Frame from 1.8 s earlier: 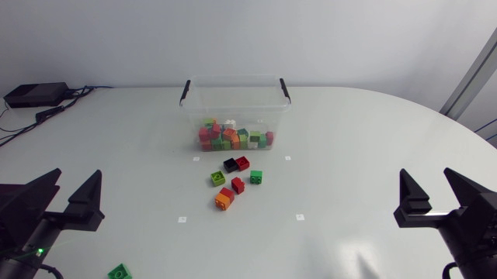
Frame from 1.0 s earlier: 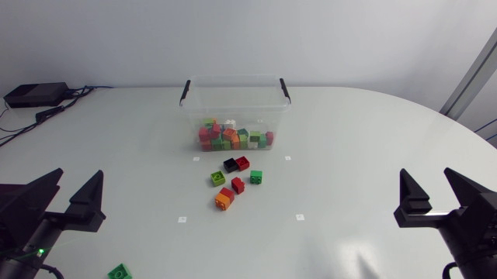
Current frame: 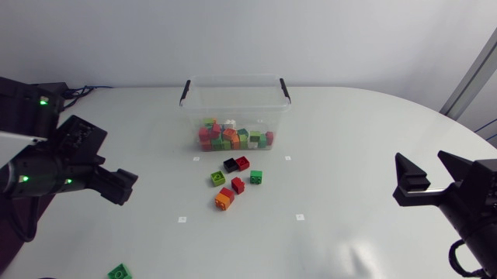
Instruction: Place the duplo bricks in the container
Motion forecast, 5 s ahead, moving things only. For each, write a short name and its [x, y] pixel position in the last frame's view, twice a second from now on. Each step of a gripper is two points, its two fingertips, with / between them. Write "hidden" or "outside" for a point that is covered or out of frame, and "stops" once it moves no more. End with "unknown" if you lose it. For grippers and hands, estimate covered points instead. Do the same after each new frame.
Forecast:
green duplo brick: [120, 274] [120, 274] [120, 274] [121, 274] [123, 274] [123, 274] hidden hidden [174, 173] [189, 123] [198, 98]
robot's left gripper: [105, 164]/[139, 183] [112, 217]/[132, 246] [111, 251]/outside [115, 265]/outside [114, 249]/[126, 275] [115, 260]/outside [119, 269]/outside [139, 236]/[145, 246] [174, 175]/[181, 183] [189, 124]/[196, 130] [196, 98]/[204, 102]
robot's right gripper: [390, 158]/[434, 156] [363, 161]/[403, 156] [339, 171]/[373, 161] [321, 173]/[350, 159] [314, 177]/[342, 160] [312, 174]/[340, 156] [299, 187]/[321, 165] [278, 207]/[288, 182] [259, 192]/[268, 171] [252, 186]/[256, 174] [254, 184]/[256, 179]

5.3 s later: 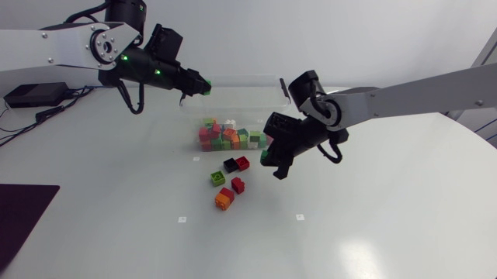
green duplo brick: [204, 88] [213, 118] [225, 123] [225, 123] hidden hidden hidden hidden hidden [224, 122] [224, 122]
green duplo brick: [267, 157] [270, 137] [271, 94] [264, 81] [257, 102] [255, 117] [259, 123] [262, 130] [263, 131] [263, 131] hidden
orange and red duplo stack: [224, 198] [224, 198] [224, 198] [224, 198] [224, 198] [223, 196] [219, 190] [214, 184] [207, 118] [210, 80] [216, 89]
robot's left gripper: [203, 89]/[211, 92] [199, 81]/[216, 86] [185, 86]/[206, 102] [201, 163]/[214, 187] [204, 199]/[220, 222] [215, 195]/[235, 213] [222, 199]/[232, 208] [214, 195]/[222, 202] [205, 111]/[214, 117] [212, 75]/[221, 80] [215, 82]/[224, 86]
robot's right gripper: [262, 167]/[265, 162] [266, 148]/[269, 142] [265, 106]/[269, 101] [258, 92]/[262, 88] [249, 88]/[254, 84] [245, 92]/[261, 80] [258, 89]/[281, 73] [274, 101]/[297, 82] [274, 146]/[295, 124] [251, 196]/[270, 173] [236, 194]/[256, 176]

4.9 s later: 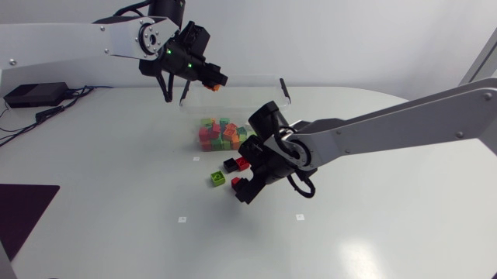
orange and red duplo stack: [213, 83] [230, 114] hidden hidden [241, 125] stops
red duplo brick: [238, 185] [238, 185] [238, 185] hidden [248, 167] [255, 137] [262, 107] [265, 84] [256, 87] [254, 103] [252, 120]
lime green duplo brick: [218, 178] [218, 178] [218, 178] [218, 178] [218, 178] hidden hidden hidden [203, 153] [200, 121] [196, 88]
robot's left gripper: [214, 80]/[222, 84] [206, 84]/[226, 91] [175, 53]/[204, 64] [165, 93]/[191, 110] [184, 158]/[198, 186] [206, 180]/[217, 204] [217, 175]/[227, 196] [220, 181]/[223, 188] [207, 157]/[211, 165] [200, 126]/[204, 133] [197, 79]/[204, 84]
robot's right gripper: [238, 195]/[258, 176] [228, 196]/[246, 178] [230, 190]/[242, 180] [234, 195]/[240, 190] [248, 169]/[254, 164] [265, 140]/[271, 136] [272, 101]/[279, 98] [262, 90]/[268, 88] [252, 93]/[258, 91] [247, 98]/[264, 91] [253, 94]/[277, 85]

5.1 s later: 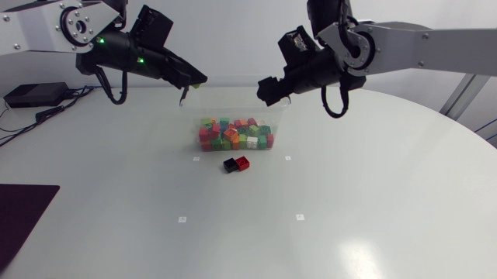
lime green duplo brick: [196, 81] [210, 78] hidden hidden hidden hidden hidden hidden hidden hidden hidden
red duplo brick: [242, 163] [242, 163] [242, 163] [242, 163] [242, 163] [242, 163] hidden [244, 163] hidden hidden [275, 138]
robot's left gripper: [200, 78]/[207, 83] [212, 75]/[219, 79] [210, 77]/[228, 86] [189, 75]/[209, 92] [195, 140]/[210, 161] [204, 160]/[217, 180] [206, 164]/[219, 184] [203, 163]/[217, 182] [203, 164]/[217, 183] [215, 164]/[228, 182] [224, 163]/[237, 180]
robot's right gripper: [256, 100]/[280, 90] [253, 144]/[275, 129] [244, 169]/[265, 153] [244, 183]/[263, 168] [241, 180]/[260, 166] [240, 175]/[259, 161] [239, 170]/[256, 159] [240, 168]/[251, 160] [242, 168]/[250, 163] [254, 164]/[262, 158] [276, 149]/[285, 143]

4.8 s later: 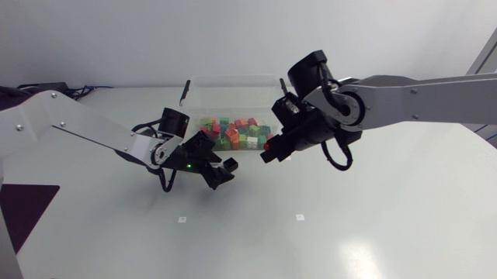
red duplo brick: [269, 146] [287, 121] [293, 108] [280, 76] [260, 76] [251, 94] [250, 121] [249, 134] stops
black duplo brick: [231, 165] [231, 165] [230, 162] [224, 154] [212, 134] [203, 106] [205, 89] [216, 89] hidden hidden hidden
robot's left gripper: [221, 163]/[234, 181] [225, 162]/[237, 177] [229, 164]/[234, 170] [223, 156]/[228, 162] [208, 144]/[214, 151] [197, 104]/[203, 111] [200, 84]/[207, 90] [210, 83]/[218, 88] [212, 79]/[231, 92] [182, 67]/[205, 79] [138, 64]/[167, 76]
robot's right gripper: [270, 155]/[279, 149] [288, 132]/[298, 126] [293, 116]/[304, 110] [281, 84]/[291, 79] [259, 88]/[268, 83] [248, 95]/[257, 91] [244, 93]/[264, 84] [259, 84]/[286, 73] [293, 93]/[324, 81] [329, 94]/[366, 80] [361, 111]/[404, 96]

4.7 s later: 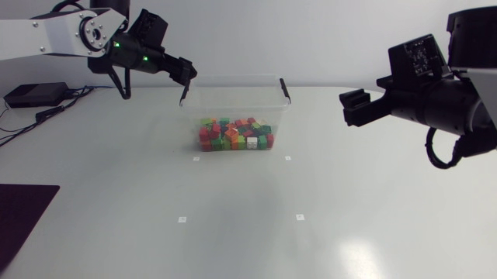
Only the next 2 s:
robot's left gripper: [173, 66]/[198, 78] [125, 68]/[157, 81] [88, 93]/[125, 105] [67, 115]/[108, 127] [62, 144]/[106, 155]
robot's right gripper: [336, 102]/[375, 87] [370, 121]/[415, 106] [389, 142]/[439, 128] [400, 161]/[452, 148] [403, 176]/[456, 164]

